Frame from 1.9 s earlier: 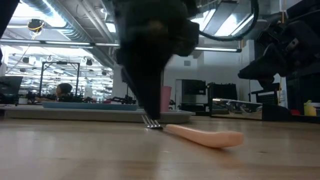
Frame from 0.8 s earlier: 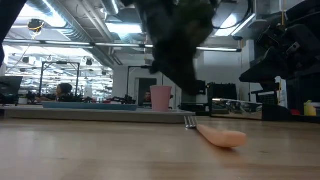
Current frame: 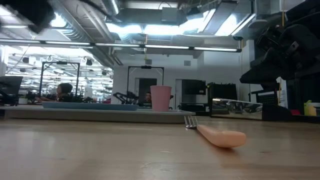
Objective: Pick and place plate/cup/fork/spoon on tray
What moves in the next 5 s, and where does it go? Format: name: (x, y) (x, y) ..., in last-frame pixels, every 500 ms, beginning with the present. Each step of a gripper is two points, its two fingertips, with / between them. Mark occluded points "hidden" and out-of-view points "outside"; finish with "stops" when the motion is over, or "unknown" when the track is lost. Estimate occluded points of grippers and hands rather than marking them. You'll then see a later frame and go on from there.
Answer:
fork with orange handle: (217, 135) (217, 135) (217, 135) (217, 135) (218, 135) (228, 135) (234, 136) stops
metal spoon: hidden hidden hidden (7, 129) (88, 127) (143, 127) (176, 127) stops
robot's left gripper: outside outside outside (7, 132)/(7, 132) (104, 125)/(104, 125) (116, 99)/(116, 99) (52, 24)/(52, 24) (59, 43)/(59, 43) (72, 34)/(72, 34) (85, 67)/(85, 67) (77, 66)/(77, 66)
robot's right gripper: (242, 77)/(240, 80) (241, 77)/(240, 80) (241, 77)/(240, 80) (241, 78)/(240, 80) (241, 78)/(240, 81) (242, 78)/(240, 81) (240, 72)/(238, 76) (228, 54)/(228, 57) (226, 43)/(226, 46) stops

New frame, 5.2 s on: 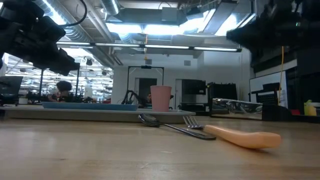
fork with orange handle: (234, 136) (234, 136) (234, 136) (234, 136) (234, 136) (234, 136) (234, 136) (241, 135) (248, 135) (255, 135) (218, 110)
robot's right gripper: (227, 31)/(226, 35) outside (176, 44)/(177, 49) (173, 53)/(176, 57) (182, 64)/(187, 67) (190, 74)/(196, 76) (193, 109)/(200, 110) (205, 115)/(220, 119) (205, 131)/(222, 134) (223, 136)/(237, 137) (227, 136)/(232, 136)

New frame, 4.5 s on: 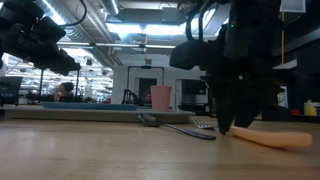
fork with orange handle: (255, 135) (218, 110) (182, 85) (170, 96) (173, 109) hidden hidden hidden hidden hidden hidden
robot's right gripper: (223, 136)/(237, 137) (227, 136)/(232, 136) (166, 84)/(170, 86) (164, 98)/(167, 98) (167, 109)/(170, 109) (165, 110)/(172, 112) (151, 89)/(158, 91) (137, 59)/(147, 65) (135, 90)/(146, 91) (162, 126)/(173, 124) (154, 123)/(164, 122)

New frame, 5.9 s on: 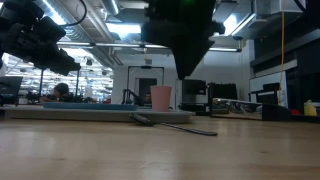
metal spoon: (172, 125) (172, 125) (172, 125) (172, 125) (170, 125) (174, 125) (150, 92) (151, 76) (149, 108) hidden hidden
robot's right gripper: (181, 81)/(186, 78) (186, 96)/(192, 93) (168, 103)/(175, 103) (159, 116)/(165, 116) (159, 129)/(165, 129) (173, 136)/(176, 136) (142, 96)/(142, 97) (153, 81)/(153, 81) (153, 109)/(153, 109) (153, 115)/(155, 116) (154, 114)/(156, 115)

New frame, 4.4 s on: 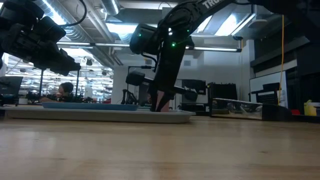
robot's right gripper: (153, 115)/(154, 115) (153, 114)/(155, 115) (154, 114)/(156, 114) (155, 114)/(157, 115) (154, 114)/(159, 115) (135, 82)/(140, 84) (73, 2)/(79, 13) (124, 35)/(123, 43) (240, 86)/(236, 88) (269, 79)/(263, 83) (276, 64)/(269, 67)

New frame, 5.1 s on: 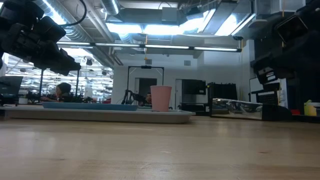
robot's left gripper: (80, 68)/(80, 68) (80, 67)/(80, 67) (80, 67)/(80, 67) (80, 67)/(80, 67) (80, 67)/(80, 67) (82, 63)/(82, 63) (83, 37)/(83, 37) (83, 50)/(83, 50) (87, 53)/(87, 53) stops
robot's right gripper: (275, 60)/(267, 64) (282, 55)/(275, 59) (286, 36)/(279, 40) (274, 28)/(269, 32) stops

